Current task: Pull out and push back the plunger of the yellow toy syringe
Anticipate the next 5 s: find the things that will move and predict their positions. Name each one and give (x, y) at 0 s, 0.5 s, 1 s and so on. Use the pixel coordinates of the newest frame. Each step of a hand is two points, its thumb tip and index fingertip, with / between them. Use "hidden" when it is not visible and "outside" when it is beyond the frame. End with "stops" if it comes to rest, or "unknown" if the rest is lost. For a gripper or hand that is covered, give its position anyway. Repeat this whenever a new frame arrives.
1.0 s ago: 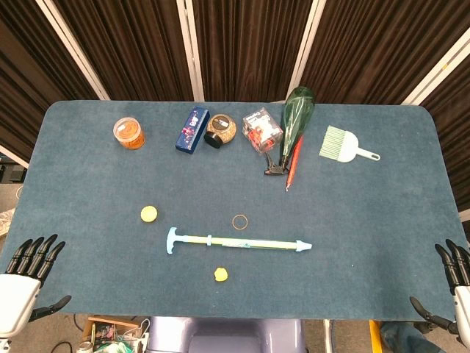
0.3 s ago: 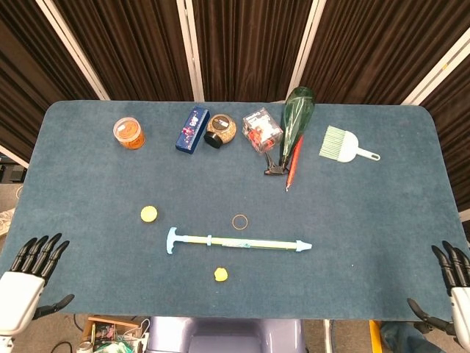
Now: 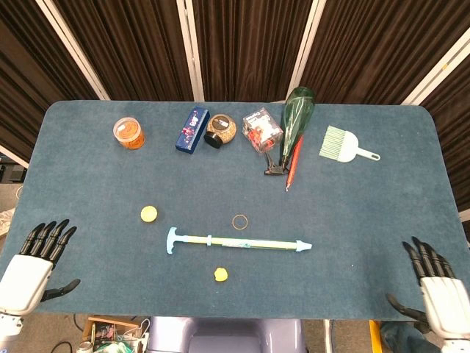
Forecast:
yellow and blue toy syringe: (239, 243) (239, 243) (239, 243) (239, 243) (239, 243) (237, 244) (239, 243) (244, 240) (250, 238) (255, 235) (259, 232)
left robot hand: (79, 281)/(76, 227) (84, 268)/(84, 218) (98, 254)/(101, 207) (97, 246)/(101, 199) (95, 241)/(99, 195) (94, 238)/(98, 192) (102, 239)/(105, 197) (126, 242)/(128, 210) (176, 245)/(181, 216) (192, 241)/(196, 216) (197, 235)/(201, 217)
right robot hand: (387, 295)/(403, 243) (338, 281)/(342, 254) (318, 265)/(322, 243) (301, 257)/(303, 239) (287, 257)/(289, 240) (285, 252)/(285, 242) (286, 250)/(287, 240) (292, 246)/(292, 236) (297, 245)/(299, 234) (301, 245)/(303, 234) (305, 243)/(307, 232)

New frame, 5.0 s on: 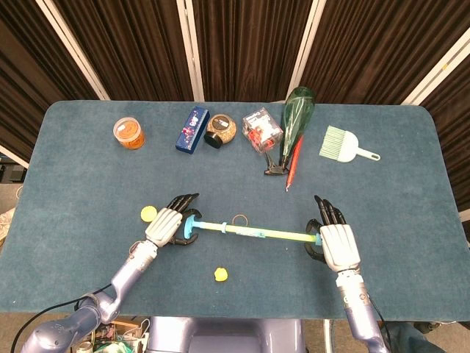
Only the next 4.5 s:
yellow and blue toy syringe: (259, 232) (260, 228) (258, 224) (255, 225) (253, 225) (253, 229) (250, 235) (248, 240) stops
left robot hand: (197, 235)/(201, 217) (191, 229)/(195, 211) (174, 226)/(177, 207) (144, 232)/(146, 215) (132, 234)/(133, 218) (133, 235)/(134, 220) (135, 242)/(138, 220) (137, 251)/(142, 214) (134, 247)/(132, 197) (116, 249)/(113, 196)
right robot hand: (305, 243)/(307, 232) (312, 240)/(314, 228) (327, 234)/(330, 221) (348, 232)/(352, 219) (355, 230)/(360, 217) (353, 235)/(358, 223) (347, 245)/(352, 234) (342, 256)/(346, 246) (328, 260)/(339, 216) (372, 256)/(393, 207)

